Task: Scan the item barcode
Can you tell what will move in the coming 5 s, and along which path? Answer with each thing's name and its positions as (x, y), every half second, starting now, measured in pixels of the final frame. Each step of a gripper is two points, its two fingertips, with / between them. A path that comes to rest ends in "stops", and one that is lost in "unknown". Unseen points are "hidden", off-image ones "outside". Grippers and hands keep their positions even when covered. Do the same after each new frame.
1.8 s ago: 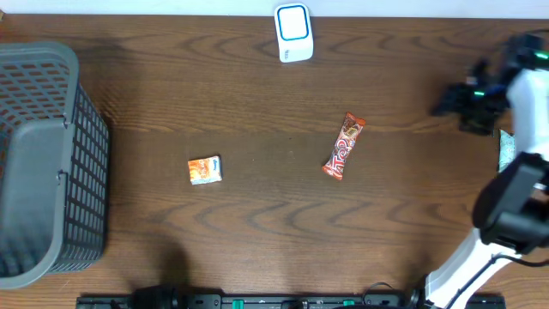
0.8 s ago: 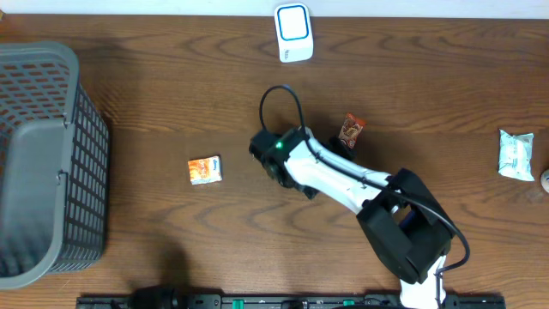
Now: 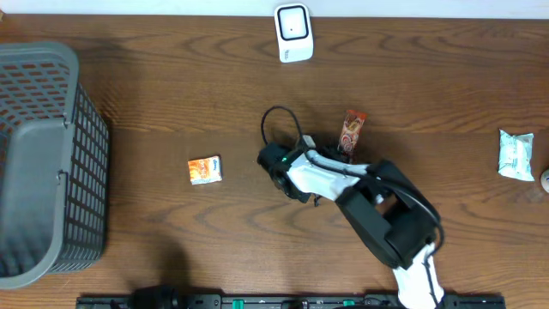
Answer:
red candy bar: (348, 143) (332, 153) (270, 160) (274, 182) (282, 175) (287, 169) (287, 169) (288, 170) (293, 173) stops
robot's right gripper: (342, 168)/(348, 158) (324, 176)/(324, 176) (270, 176)/(271, 176) (269, 187)/(269, 187) (306, 182)/(333, 183) (324, 164)/(324, 164) (297, 169)/(297, 169) (292, 183)/(292, 183) (280, 121)/(302, 124) (290, 122)/(318, 121) (288, 143)/(313, 122)

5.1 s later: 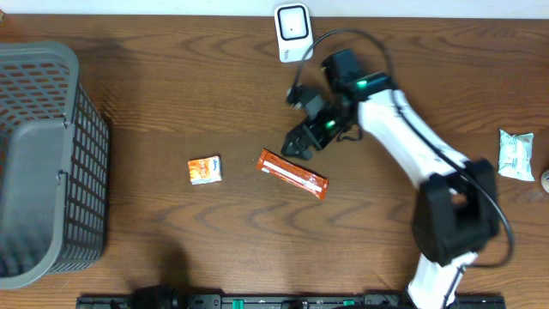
red candy bar: (293, 173) (293, 173) (290, 181) (271, 157) (281, 119) (296, 103) (311, 43) hidden hidden (284, 23) (292, 42)
robot's right gripper: (282, 154)/(305, 132) (279, 180)/(292, 162) (287, 182)/(287, 182) (269, 154)/(269, 154) (282, 112)/(282, 112) (297, 96)/(297, 96) (313, 29)/(313, 29) outside outside (280, 21)/(280, 21) (285, 28)/(285, 28)

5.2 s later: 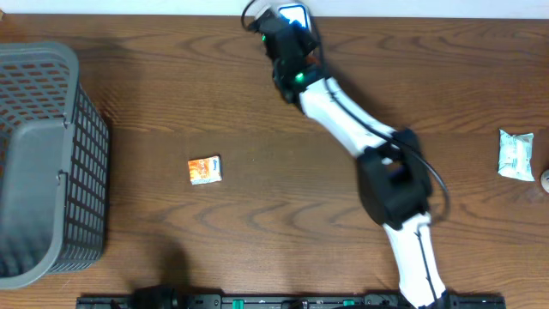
red candy bar: (296, 52) (300, 86) (300, 87) (308, 93) (332, 107) (428, 102) (490, 119) (493, 143) stops
robot's right gripper: (299, 23)/(299, 23) (321, 67)/(353, 42) (291, 89)/(315, 61) (284, 90)/(297, 75) (304, 100)/(304, 100) (442, 75)/(442, 75) (487, 118)/(487, 118) (465, 110)/(497, 131) (313, 98)/(343, 103) (208, 132)/(208, 132) (187, 157)/(187, 157)

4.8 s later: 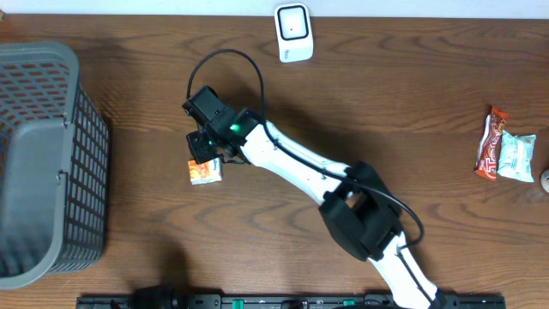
small orange and white packet: (205, 170) (207, 171) (224, 181) (272, 196) (284, 195) (284, 195) (284, 195) (284, 195) (284, 195) (285, 197) (296, 199)
robot's right gripper: (195, 149)/(195, 149) (177, 155)/(178, 154) (195, 173)/(195, 173) (268, 189)/(268, 189) (279, 156)/(304, 141) (279, 149)/(325, 131) (279, 137)/(318, 122) (254, 169)/(254, 169) (249, 191)/(249, 191) (262, 189)/(262, 189) (288, 214)/(288, 214)

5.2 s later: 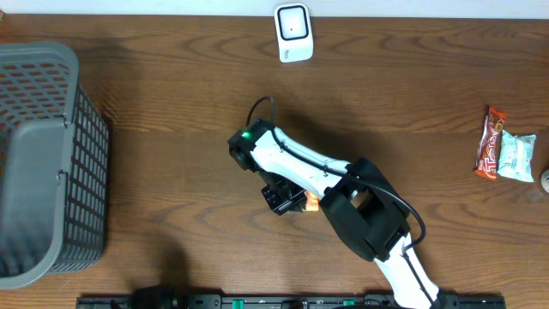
small orange and white packet: (304, 199) (305, 198) (307, 198) (307, 198) (306, 198) (306, 198) (306, 198) (305, 200) (299, 197) (297, 175) (296, 151)
robot's right gripper: (304, 210)/(304, 210) (273, 212)/(312, 193) (277, 204)/(316, 192) (282, 193)/(323, 183) (288, 199)/(329, 198) (286, 199)/(325, 200) (290, 198)/(323, 200) (290, 200)/(317, 203) (283, 199)/(306, 205) (290, 153)/(305, 169) (292, 146)/(302, 163)

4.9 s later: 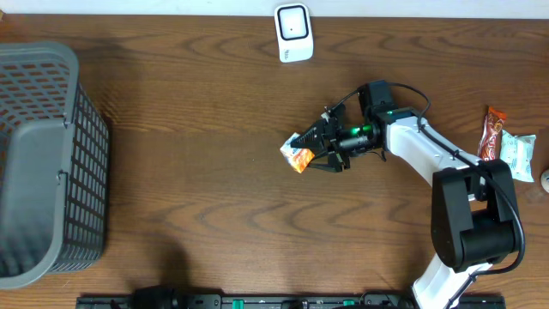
small orange and white packet: (297, 153) (292, 142) (287, 116) hidden hidden hidden hidden (286, 31) (300, 86) (300, 86) hidden
robot's right gripper: (292, 146)/(302, 162) (290, 140)/(297, 154) (286, 113)/(290, 118) (287, 65)/(300, 67) (292, 17)/(308, 16) (281, 13)/(295, 12) (288, 14)/(303, 13) (305, 41)/(320, 38) (345, 61)/(380, 66) (275, 93)/(311, 91) (293, 82)/(315, 82)

